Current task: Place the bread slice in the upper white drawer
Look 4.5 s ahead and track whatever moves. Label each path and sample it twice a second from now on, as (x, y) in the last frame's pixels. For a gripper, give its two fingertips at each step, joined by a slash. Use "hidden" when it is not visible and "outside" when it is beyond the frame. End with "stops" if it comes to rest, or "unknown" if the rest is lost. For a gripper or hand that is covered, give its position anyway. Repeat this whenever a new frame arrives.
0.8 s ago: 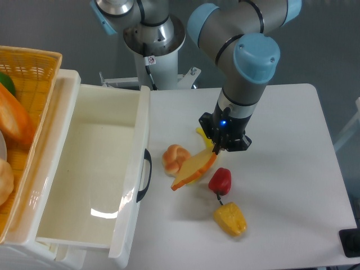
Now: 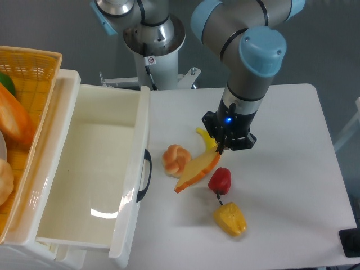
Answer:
bread slice: (197, 170) (196, 165) (194, 160) (177, 151) (142, 137) (115, 138) (96, 147) (101, 167) (104, 179) (104, 179)
gripper: (222, 149)/(222, 149) (224, 149)/(224, 149) (223, 136)/(223, 136) (199, 114)/(199, 114) (162, 97)/(162, 97) (127, 102)/(127, 102) (112, 114)/(112, 114) (113, 125)/(98, 120) (118, 128)/(97, 121) (175, 132)/(140, 121)

